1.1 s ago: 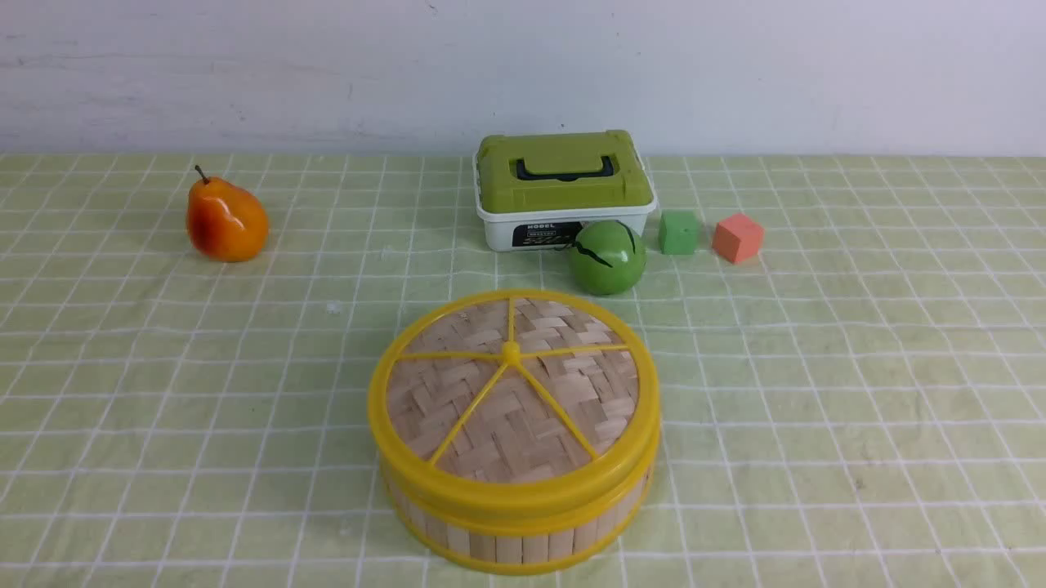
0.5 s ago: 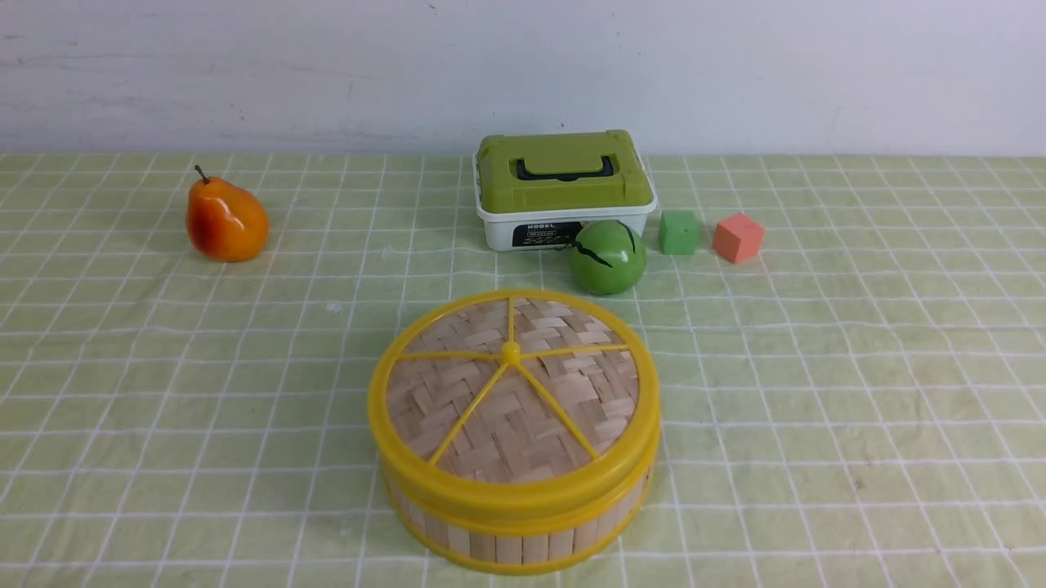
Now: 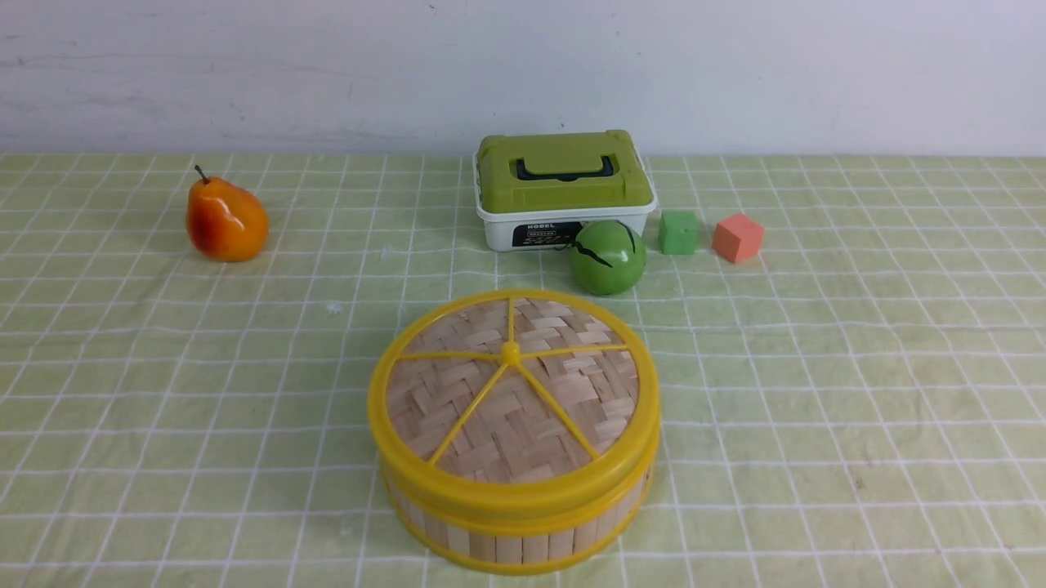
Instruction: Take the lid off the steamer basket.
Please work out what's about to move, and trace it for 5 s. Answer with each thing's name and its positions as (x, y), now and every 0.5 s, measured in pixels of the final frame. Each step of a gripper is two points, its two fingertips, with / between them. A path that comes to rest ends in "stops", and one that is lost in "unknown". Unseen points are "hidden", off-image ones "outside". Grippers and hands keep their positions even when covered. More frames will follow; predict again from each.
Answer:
woven steamer lid with yellow rim: (513, 397) (513, 397) (513, 397) (513, 397) (513, 397) (513, 397) (513, 397) (513, 397) (513, 398) (535, 348) (721, 333)
robot's right gripper: outside outside outside outside outside (912, 327)/(914, 326) (529, 277)/(543, 267) (464, 357)/(512, 326) (465, 370)/(499, 350) (478, 351)/(489, 344) (794, 178)/(808, 175)

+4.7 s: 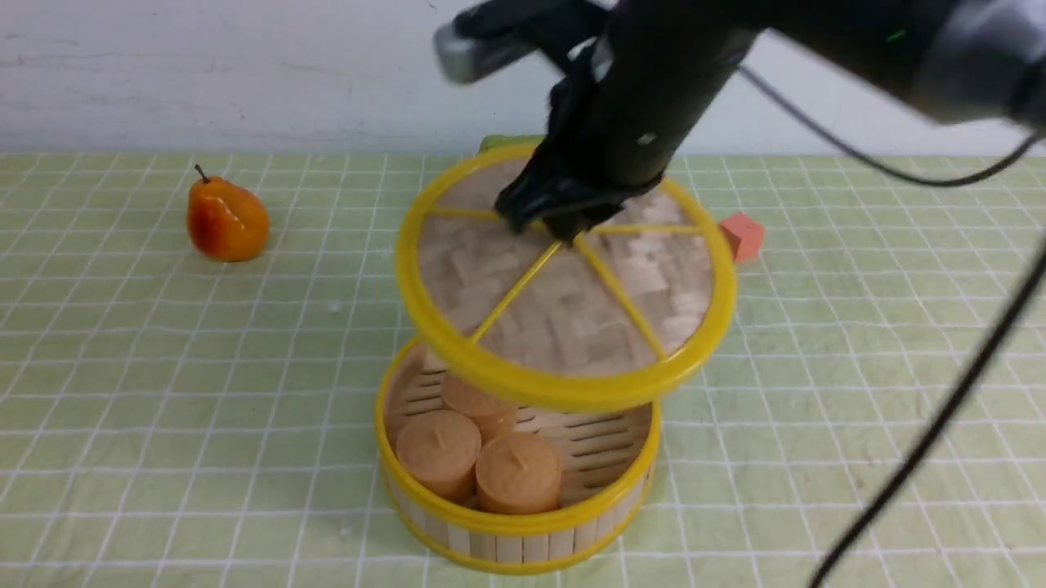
woven steamer lid with yellow rim: (565, 274) (857, 383) (871, 437) (848, 452) stops
robot's right gripper: (537, 224)/(549, 218) (902, 302)/(916, 301) (830, 393)/(854, 392) (900, 231)/(940, 231) outside outside outside outside stops

